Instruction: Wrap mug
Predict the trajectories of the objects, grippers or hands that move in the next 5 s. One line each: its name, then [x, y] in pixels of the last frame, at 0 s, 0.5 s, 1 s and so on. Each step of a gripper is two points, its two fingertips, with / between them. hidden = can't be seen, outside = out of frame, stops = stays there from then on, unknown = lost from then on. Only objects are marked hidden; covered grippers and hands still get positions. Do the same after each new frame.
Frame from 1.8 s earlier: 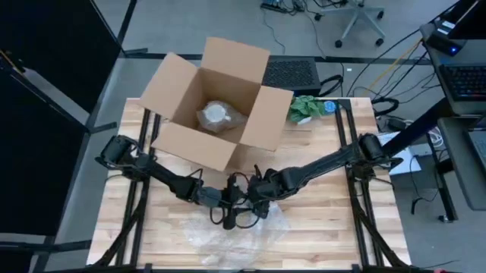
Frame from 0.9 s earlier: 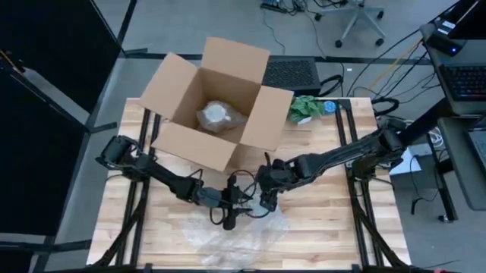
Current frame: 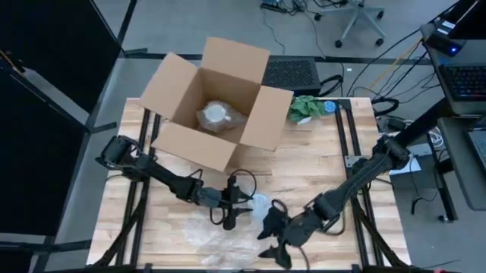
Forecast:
left gripper: [253, 199]/[253, 210] [253, 199]/[253, 210] [254, 199]/[253, 210] [254, 199]/[253, 210] [254, 199]/[253, 210] [254, 199]/[253, 210] [253, 199]/[253, 210] [251, 199]/[250, 211] [258, 209]/[255, 221] [263, 207]/[260, 218] [262, 207]/[260, 218]
right gripper: [257, 238]/[258, 256] [256, 223]/[254, 239] [281, 221]/[278, 236] [275, 228]/[275, 234] [267, 219]/[268, 223] [259, 208]/[259, 212] [252, 197]/[252, 201] [254, 199]/[254, 203] [254, 200]/[254, 203] [254, 201]/[254, 205] [252, 204]/[252, 207]

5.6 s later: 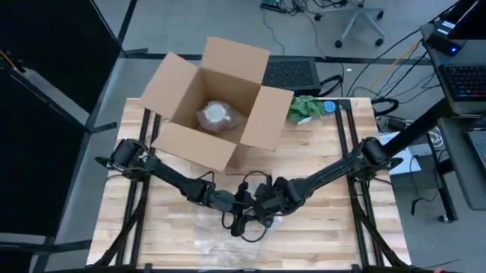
left gripper: [262, 206]/[260, 218] [262, 206]/[260, 218] [261, 206]/[261, 218] [270, 206]/[268, 219] [231, 207]/[232, 219] [195, 234]/[194, 245] [202, 234]/[199, 243] [208, 235]/[204, 241] [219, 231]/[215, 236] [235, 222]/[234, 224] [218, 234]/[216, 236]
right gripper: [249, 206]/[250, 210] [247, 203]/[248, 208] [269, 190]/[271, 205] [266, 199]/[268, 212] [281, 199]/[279, 215] [295, 210]/[291, 223] [293, 208]/[288, 221] [291, 206]/[286, 219] [291, 204]/[286, 217] stops

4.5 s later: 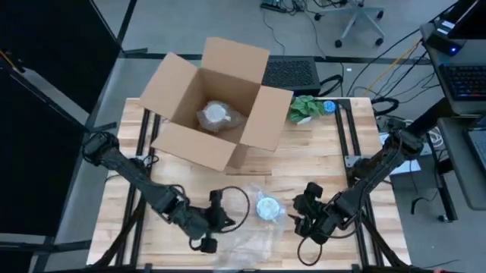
clear bubble wrap sheet: [244, 227] [243, 227] [243, 227] [243, 227] [243, 227] [248, 224] [253, 220] [257, 213] [257, 211] stops
left gripper: [235, 222]/[234, 224] [218, 234]/[216, 236] [205, 243]/[204, 245] [213, 242]/[211, 244] [220, 241]/[219, 243] [242, 221]/[241, 223] [258, 206]/[257, 208] [266, 199]/[265, 202] [267, 198]/[267, 201] [263, 198]/[262, 201] [251, 196]/[250, 202]
right gripper: [293, 201]/[288, 215] [293, 201]/[288, 215] [293, 201]/[288, 215] [293, 201]/[287, 215] [292, 200]/[287, 214] [290, 199]/[285, 213] [286, 198]/[283, 213] [280, 199]/[283, 216] [276, 196]/[275, 211] [271, 193]/[266, 207] [264, 193]/[260, 205]

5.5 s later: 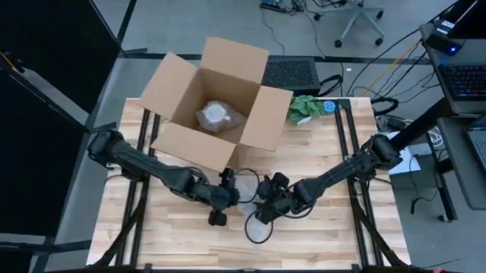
left gripper: [240, 194]/[238, 203] [246, 197]/[245, 204] [253, 201]/[252, 205] [257, 203]/[256, 206] stops
right gripper: [256, 193]/[254, 203] [255, 194]/[254, 204] [255, 195]/[254, 204] [254, 195]/[254, 204] [254, 197]/[254, 206] [254, 198]/[254, 207] [252, 197]/[253, 205] [257, 193]/[259, 202] [273, 188]/[275, 200] [265, 194]/[266, 202] [258, 198]/[258, 203]

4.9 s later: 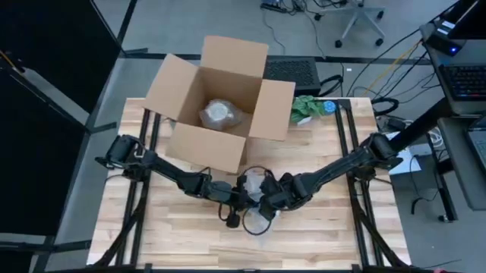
left gripper: [259, 204]/[258, 206] [259, 204]/[258, 206] [259, 205]/[258, 207] [259, 205]/[258, 207] [259, 205]/[258, 207] [259, 205]/[258, 208] [259, 205]/[258, 207] [259, 205]/[258, 207] [259, 205]/[258, 207] [261, 205]/[260, 208] [248, 192]/[248, 194]
right gripper: [258, 199]/[259, 204] [255, 195]/[256, 201] [262, 189]/[264, 197] [252, 197]/[253, 203] [253, 194]/[254, 200] [269, 191]/[271, 200] [259, 192]/[260, 200] [262, 188]/[264, 196] [270, 186]/[270, 196] [264, 191]/[265, 206] [264, 191]/[265, 206]

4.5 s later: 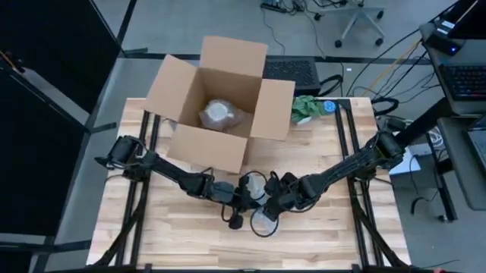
left gripper: [261, 205]/[260, 208] [248, 192]/[248, 194] [252, 190]/[252, 195] [255, 188]/[256, 196] [260, 187]/[261, 197] [271, 194]/[270, 199] [267, 196]/[266, 201] [262, 189]/[261, 199] [257, 183]/[257, 197] [258, 187]/[257, 204] [264, 188]/[262, 206]

